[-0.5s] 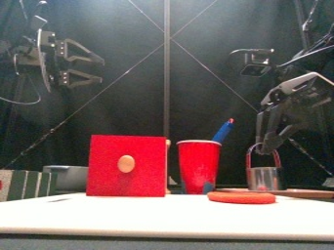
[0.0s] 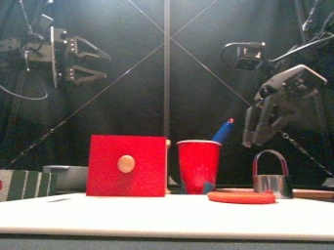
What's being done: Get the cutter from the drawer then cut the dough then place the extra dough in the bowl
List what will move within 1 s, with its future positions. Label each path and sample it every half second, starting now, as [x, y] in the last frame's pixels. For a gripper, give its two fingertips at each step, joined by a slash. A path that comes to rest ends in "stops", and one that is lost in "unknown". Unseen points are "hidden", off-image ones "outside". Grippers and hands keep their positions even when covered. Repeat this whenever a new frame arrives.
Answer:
left gripper: [110, 59]/[106, 76] [137, 97]/[130, 103] [137, 145]/[128, 145]
right gripper: [257, 146]/[246, 146] [215, 137]/[208, 136] [179, 144]/[174, 141]

